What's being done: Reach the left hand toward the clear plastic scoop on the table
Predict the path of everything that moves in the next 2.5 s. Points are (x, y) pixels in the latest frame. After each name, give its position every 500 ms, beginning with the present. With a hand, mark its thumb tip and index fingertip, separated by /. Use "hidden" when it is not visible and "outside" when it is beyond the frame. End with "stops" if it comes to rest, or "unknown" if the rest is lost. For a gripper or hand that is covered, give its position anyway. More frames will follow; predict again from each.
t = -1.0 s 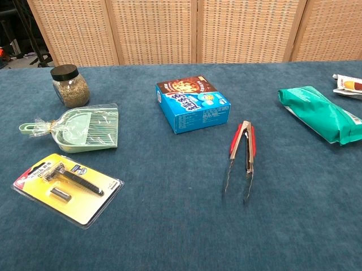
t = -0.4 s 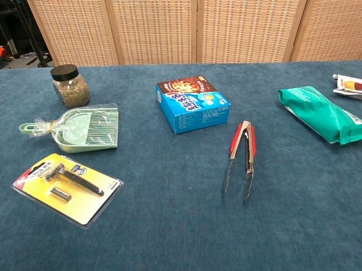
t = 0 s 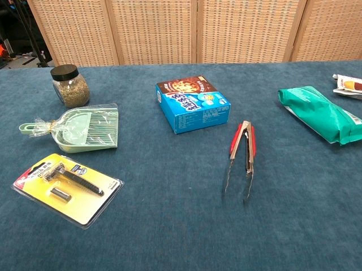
left robot hand: outside outside outside (1, 91)/(29, 100) (3, 86)/(40, 111) (3, 90)/(40, 116)

